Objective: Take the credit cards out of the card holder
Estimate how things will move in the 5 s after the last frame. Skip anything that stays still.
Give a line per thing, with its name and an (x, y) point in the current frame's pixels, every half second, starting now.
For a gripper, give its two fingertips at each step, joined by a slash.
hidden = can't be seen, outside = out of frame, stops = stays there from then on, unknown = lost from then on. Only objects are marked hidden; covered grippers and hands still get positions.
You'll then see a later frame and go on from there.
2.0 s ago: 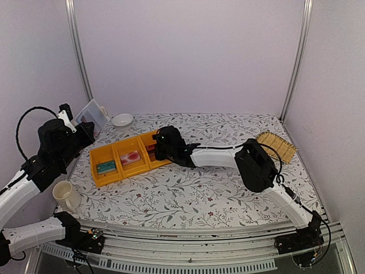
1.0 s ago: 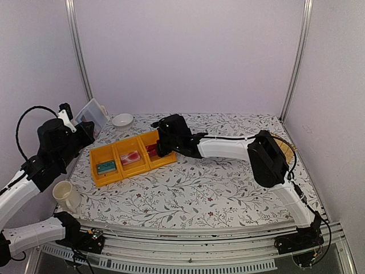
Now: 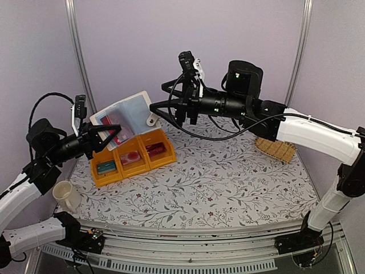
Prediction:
white card holder with clear sleeves: (125, 120) (131, 123) (132, 125) (146, 127) (162, 123) (162, 122) (162, 122) (160, 123) (160, 124) (158, 130) (152, 134)
red VIP card: (116, 128) (121, 130) (121, 132) (134, 133) (151, 126) (151, 126) hidden hidden hidden (144, 140) (142, 140)
robot's left gripper: (119, 125)/(119, 126) (124, 127)/(124, 128) (125, 130)/(125, 131) (134, 132)/(134, 135) (136, 130)/(137, 133) (139, 128)/(136, 139) (143, 128)/(143, 129) (141, 127)/(141, 128) (142, 124)/(142, 127) (147, 126)/(146, 136) (147, 135)/(147, 136)
robot's right gripper: (151, 107)/(162, 87) (138, 116)/(144, 102) (139, 118)/(139, 117) (158, 121)/(158, 120) (171, 115)/(170, 115) (171, 114)/(171, 114) (171, 115)/(170, 114) (169, 116)/(169, 115) (164, 121)/(164, 121) (165, 124)/(164, 124) (162, 126)/(161, 126)

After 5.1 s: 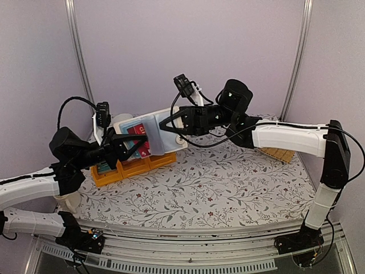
white card holder with clear sleeves: (151, 134) (145, 132) (145, 131) (146, 135) (147, 139) (149, 141) (151, 141) (152, 142) (153, 142) (157, 143) (159, 141)
red VIP card: (141, 140) (139, 136) (139, 135) (141, 138) (144, 141) (147, 143) (149, 145) (151, 146) (151, 146) (157, 144) (159, 142)
robot's left gripper: (146, 134)/(146, 135) (143, 131)/(143, 132) (144, 131)/(145, 132) (145, 133)/(146, 134) (145, 137)/(146, 138) (147, 138)/(148, 138) (151, 140)/(151, 140) stops
robot's right gripper: (161, 125)/(160, 125) (179, 107)/(188, 104) (148, 141)/(155, 132) (157, 139)/(158, 138) (191, 115)/(194, 113) (158, 138)/(159, 134) (160, 141)/(160, 138) (159, 146)/(159, 144) (159, 143)/(159, 143) (166, 140)/(166, 140) (168, 138)/(168, 138)

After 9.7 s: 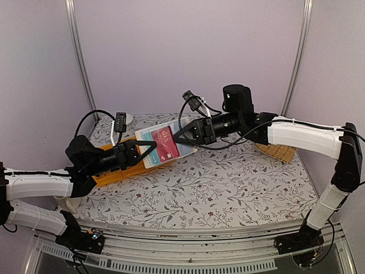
red VIP card: (165, 144) (165, 143) (166, 144) (167, 147) (168, 148) (169, 147) (170, 147) (171, 146) (172, 145) stops
robot's right gripper: (173, 140)/(173, 140) (173, 139)/(173, 139) (170, 141)/(170, 140) (171, 146)/(171, 144) (175, 149)/(174, 147) (176, 147)/(176, 146) (179, 145)/(179, 145) (184, 140)/(183, 140) stops

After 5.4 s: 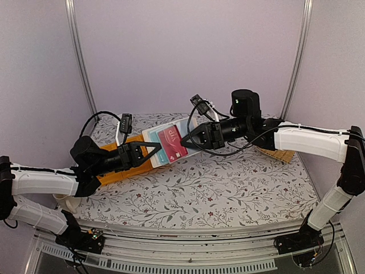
red VIP card: (172, 143) (171, 144) (170, 144) (170, 143) (170, 142) (173, 139) (172, 140) (170, 141) (170, 142) (172, 140) (176, 136)
robot's right gripper: (182, 143)/(182, 143) (182, 144)/(182, 143) (182, 144)/(181, 144) (180, 146)/(180, 146) (181, 144)/(181, 144) (188, 139)/(188, 139) (185, 142)/(185, 142) (182, 141)/(181, 140) (177, 138)/(177, 137) (177, 140)/(177, 140) (184, 133)/(184, 133)

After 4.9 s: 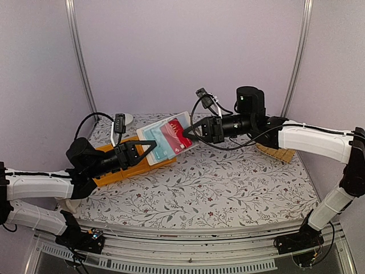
white card holder with clear sleeves: (168, 138) (167, 138) (164, 139) (167, 140) (167, 139) (164, 137) (130, 132) (97, 129) (84, 131) stops
red VIP card: (176, 136) (176, 135) (172, 137) (172, 139) (179, 134) (192, 127) (205, 112) (181, 108) (154, 118) (149, 135) (152, 143)
robot's left gripper: (155, 143)/(155, 143) (155, 142)/(155, 142) (155, 143)/(155, 143) (156, 144)/(156, 144) (156, 144)/(156, 144) (152, 141)/(152, 141) (123, 134)/(124, 134) (91, 134)/(91, 134) (80, 138)/(81, 137) (82, 140)/(83, 140) (84, 141)/(85, 141)
robot's right gripper: (184, 133)/(184, 133) (183, 134)/(183, 134) (179, 141)/(179, 140) (177, 136)/(177, 135) (175, 137)/(175, 137) (199, 122)/(199, 122) (215, 112)/(215, 112) (182, 106)/(182, 107) (157, 121)/(157, 121) (151, 137)/(151, 138) (155, 141)/(155, 141)

